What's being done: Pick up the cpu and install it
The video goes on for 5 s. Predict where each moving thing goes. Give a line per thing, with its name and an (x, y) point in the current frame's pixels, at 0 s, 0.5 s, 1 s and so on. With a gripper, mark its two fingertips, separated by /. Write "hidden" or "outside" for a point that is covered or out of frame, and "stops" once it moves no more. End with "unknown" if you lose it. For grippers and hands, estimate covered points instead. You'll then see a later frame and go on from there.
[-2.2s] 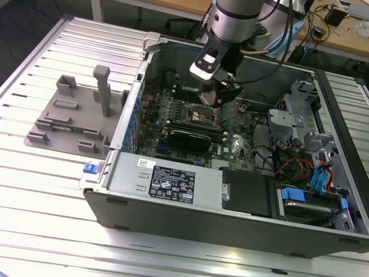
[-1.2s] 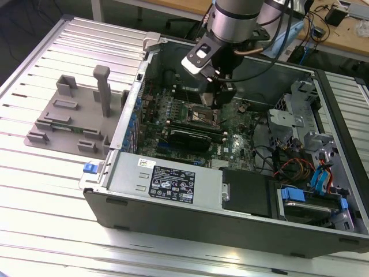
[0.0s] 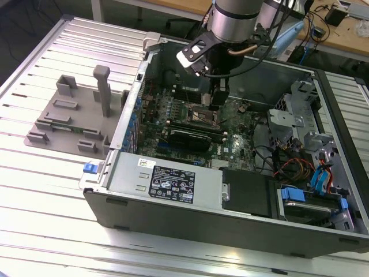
square silver CPU: (210, 100) (209, 100) (208, 101) (207, 103) (206, 106) (206, 108) (205, 110) stops
robot gripper: (213, 109)/(209, 94) (212, 109)/(208, 94) (211, 110)/(207, 95) (210, 112)/(207, 97) (209, 114)/(206, 99) (208, 116)/(205, 102) (207, 118)/(205, 104) stops

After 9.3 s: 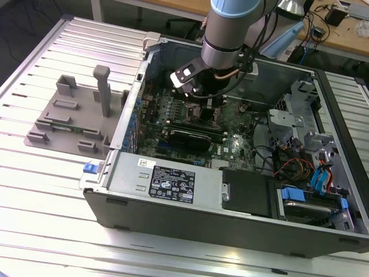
robot gripper: (204, 120)/(202, 107) (204, 120)/(202, 107) (204, 120)/(202, 107) (204, 120)/(202, 107) (204, 120)/(202, 106) (204, 119)/(203, 104) (204, 118)/(203, 103) (205, 116)/(204, 103) (205, 114)/(204, 103) (205, 111)/(205, 103) (206, 110)/(205, 103)

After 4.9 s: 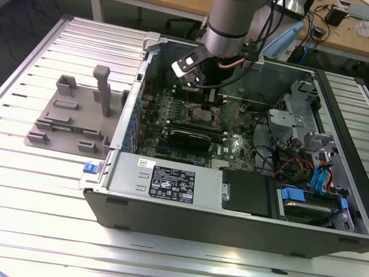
robot gripper: (206, 110)/(205, 103) (206, 109)/(205, 102) (206, 109)/(206, 102) (206, 108)/(206, 101) (206, 108)/(206, 101) (206, 108)/(206, 101) (207, 104)/(207, 97) (209, 100)/(209, 93) (211, 95)/(210, 88) (215, 95)/(214, 88) (222, 97)/(221, 90)

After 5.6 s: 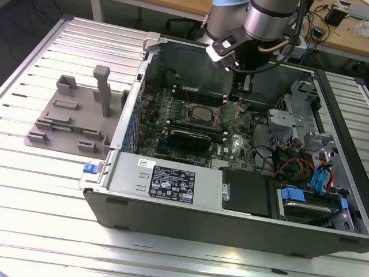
robot gripper: (234, 100)/(234, 93) (243, 103)/(242, 96) (250, 105)/(249, 98) (249, 107)/(248, 100) (248, 109)/(247, 102) (246, 112)/(246, 105) (245, 114)/(244, 107) (244, 116)/(243, 109) (243, 116)/(243, 109) (242, 115)/(241, 109) (239, 114)/(239, 107)

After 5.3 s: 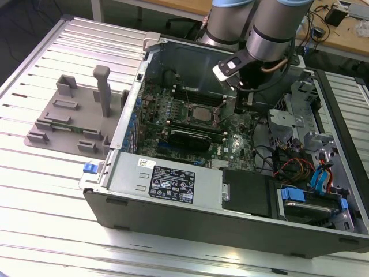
metal CPU socket retention frame: (226, 109) (224, 108) (221, 107) (218, 108) (213, 109) (209, 111) (204, 113) stops
robot gripper: (238, 113)/(238, 106) (234, 111)/(234, 104) (231, 109)/(230, 103) (228, 108)/(227, 101) (226, 108)/(226, 101) (224, 107)/(224, 100) (223, 107)/(222, 100) (219, 108)/(218, 101) (214, 109)/(213, 102) (209, 110)/(208, 103) (205, 111)/(205, 104)

